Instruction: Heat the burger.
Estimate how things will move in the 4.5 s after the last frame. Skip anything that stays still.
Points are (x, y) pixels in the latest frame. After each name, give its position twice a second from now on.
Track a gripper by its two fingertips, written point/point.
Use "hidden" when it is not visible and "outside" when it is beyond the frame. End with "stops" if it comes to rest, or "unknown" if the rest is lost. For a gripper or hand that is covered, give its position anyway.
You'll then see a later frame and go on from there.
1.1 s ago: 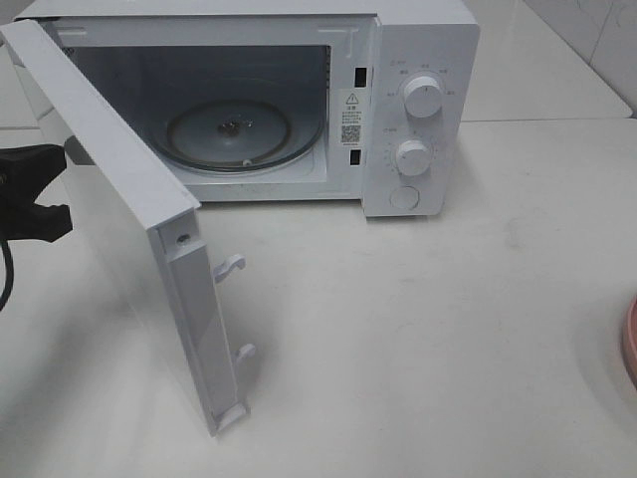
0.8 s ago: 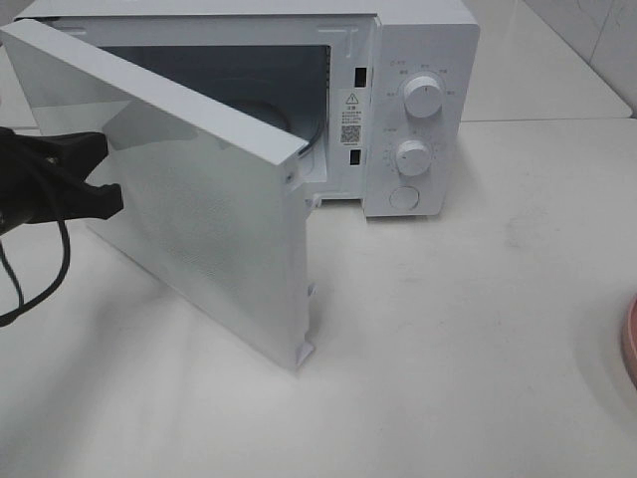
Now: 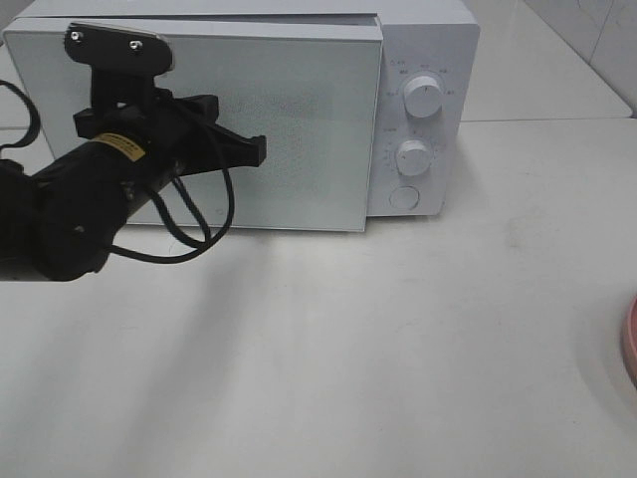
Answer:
black robot gripper: (216, 106)/(264, 149) (271, 110)/(321, 147) (291, 110)/(342, 145) (311, 163)/(338, 184) (280, 267)/(283, 283) (221, 358)/(213, 378) outside outside outside outside

